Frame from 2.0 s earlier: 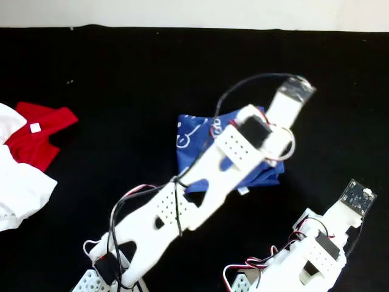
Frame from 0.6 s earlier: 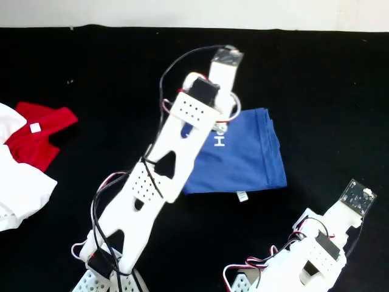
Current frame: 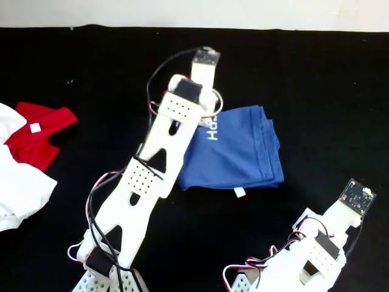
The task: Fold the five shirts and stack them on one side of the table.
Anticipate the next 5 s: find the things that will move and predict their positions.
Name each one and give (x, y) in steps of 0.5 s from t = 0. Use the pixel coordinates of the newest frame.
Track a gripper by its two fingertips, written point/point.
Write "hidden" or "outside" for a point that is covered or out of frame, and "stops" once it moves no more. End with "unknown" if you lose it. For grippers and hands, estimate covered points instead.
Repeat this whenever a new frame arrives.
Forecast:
folded blue shirt: (227, 150) (227, 150) (227, 150) (227, 150) (227, 150) (227, 150) (227, 149) (237, 143) (280, 117) (299, 98) (305, 97)
left gripper: (198, 128)/(191, 125) (184, 99)/(173, 96) (149, 128)/(139, 126) (120, 165)/(111, 165) (112, 180)/(104, 181) stops
right gripper: (312, 224)/(318, 229) (312, 223)/(318, 228) (308, 219)/(315, 223) (304, 199)/(313, 202) (291, 164)/(306, 167) (271, 146)/(289, 147) (261, 140)/(274, 141) (263, 128)/(272, 129) (306, 100)/(312, 102) (324, 81)/(331, 82) (330, 80)/(339, 81)

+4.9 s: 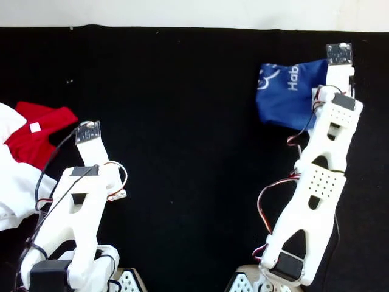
white shirt with cartoon print: (15, 173) (15, 173) (15, 173) (15, 173) (15, 173) (15, 173) (15, 173) (15, 173) (14, 174) (22, 153) (101, 141)
left gripper: (112, 180)/(104, 181) (112, 180)/(104, 181) (112, 180)/(104, 181) (112, 180)/(104, 181) (112, 180)/(104, 181) (112, 180)/(104, 181) (53, 172)/(35, 181) (13, 190)/(0, 210) (3, 206)/(0, 210) (39, 126)/(33, 130) (106, 116)/(100, 116)
right gripper: (329, 80)/(337, 82) (332, 79)/(343, 81) (334, 77)/(349, 80) (313, 94)/(330, 96) (261, 166)/(273, 164) (250, 192)/(259, 190) stops

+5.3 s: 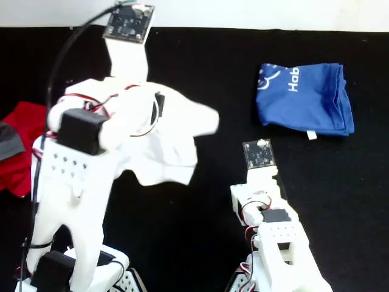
white shirt with cartoon print: (149, 134) (151, 142) (141, 144) (139, 145) (139, 145) (139, 145) (140, 143) stops
left gripper: (146, 109)/(139, 108) (105, 126)/(98, 127) (75, 173)/(69, 175) (51, 192)/(46, 196) (54, 195)/(49, 198) (57, 197)/(52, 201) stops
right gripper: (249, 193)/(258, 192) (249, 193)/(258, 192) (216, 191)/(227, 186) (196, 180)/(211, 170) (201, 150)/(215, 143) (205, 119)/(219, 115) (197, 134)/(211, 129) (189, 148)/(203, 143) (187, 141)/(200, 135) (177, 161)/(191, 154) (196, 163)/(205, 159)

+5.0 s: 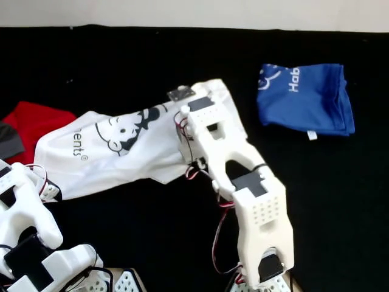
right gripper: (196, 163)/(205, 159) (197, 158)/(205, 155) (198, 154)/(205, 151) (201, 141)/(208, 138) (205, 116)/(217, 111) (195, 146)/(213, 138) (186, 194)/(201, 185) (186, 188)/(199, 181) (199, 181)/(208, 176) (200, 183)/(210, 177) (197, 187)/(210, 180)

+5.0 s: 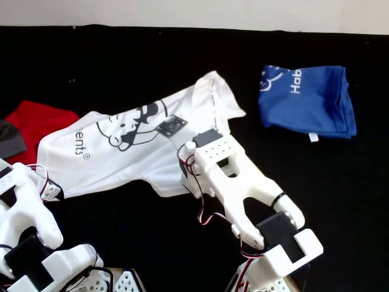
white shirt with cartoon print: (148, 141) (148, 140) (148, 140) (148, 140) (147, 139) (147, 137) (153, 142) (157, 144) (158, 144) (159, 144) (161, 142)
left gripper: (60, 196)/(55, 200) (60, 196)/(55, 200) (60, 196)/(55, 200) (60, 196)/(55, 200) (60, 196)/(55, 200) (60, 196)/(55, 200) (84, 200)/(67, 205) (89, 206)/(66, 205) (97, 210)/(71, 206) (105, 208)/(80, 207) (102, 196)/(84, 198)
right gripper: (197, 187)/(210, 180) (199, 182)/(211, 176) (201, 178)/(212, 172) (202, 174)/(212, 169) (199, 165)/(206, 161) (203, 155)/(209, 152) (225, 166)/(231, 163) (247, 146)/(254, 144) (251, 138)/(258, 137) stops

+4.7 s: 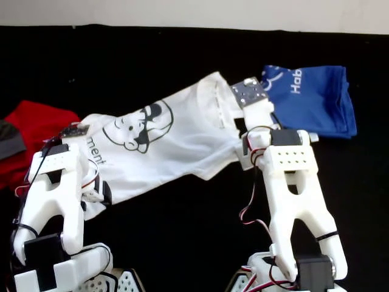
white shirt with cartoon print: (160, 144) (162, 140) (162, 135) (159, 125) (155, 114) (170, 123) (196, 159) (202, 168) (189, 184) (173, 161) (171, 158)
left gripper: (108, 205)/(84, 208) (98, 190)/(84, 192) (84, 173)/(77, 173) (52, 143)/(42, 146) (19, 113)/(7, 118) (18, 118)/(5, 124) (12, 144)/(2, 137) (18, 155)/(5, 155) (34, 157)/(18, 155) (65, 122)/(55, 125) (71, 101)/(62, 103)
right gripper: (252, 138)/(258, 136) (250, 138)/(257, 136) (252, 129)/(260, 127) (267, 87)/(278, 86) (283, 44)/(296, 44) (308, 63)/(331, 62) (356, 104)/(377, 90) (362, 149)/(383, 137) (328, 122)/(346, 111) (255, 72)/(265, 70) (244, 74)/(252, 72)

